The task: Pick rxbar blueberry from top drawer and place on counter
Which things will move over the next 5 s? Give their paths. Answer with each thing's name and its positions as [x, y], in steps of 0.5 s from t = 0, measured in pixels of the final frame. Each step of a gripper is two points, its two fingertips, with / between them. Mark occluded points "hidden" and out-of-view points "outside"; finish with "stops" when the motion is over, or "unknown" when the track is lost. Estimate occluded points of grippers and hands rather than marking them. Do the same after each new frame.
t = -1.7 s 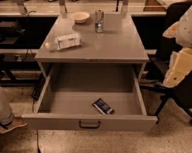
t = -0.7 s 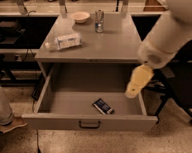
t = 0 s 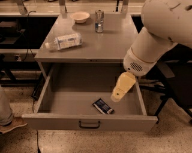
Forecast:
robot gripper with yellow fingers: [115, 100]/[128, 72] [106, 98]/[118, 77] [101, 99]/[113, 81] [98, 101]/[109, 85] [96, 103]/[108, 88] [96, 106]/[108, 92] [95, 109]/[107, 96] [95, 111]/[107, 99] [96, 112]/[107, 100] [96, 112]/[107, 101] [98, 111]/[106, 103]

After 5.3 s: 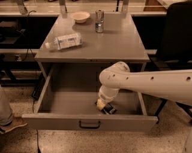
dark blue rxbar blueberry snack bar: [106, 107] [106, 105] [109, 98] [113, 84] [112, 84] [115, 72] [115, 54] [113, 46] [112, 40] [110, 39] [109, 41]
robot gripper with yellow fingers: [101, 109]/[105, 104] [101, 106]/[106, 102] [104, 99]/[108, 94] [108, 85]/[112, 81] [106, 85]/[111, 80] [110, 73]/[114, 69] [110, 56]/[114, 51] [108, 48]/[112, 43] [107, 41]/[111, 37] [106, 40]/[110, 36] [105, 42]/[111, 36]

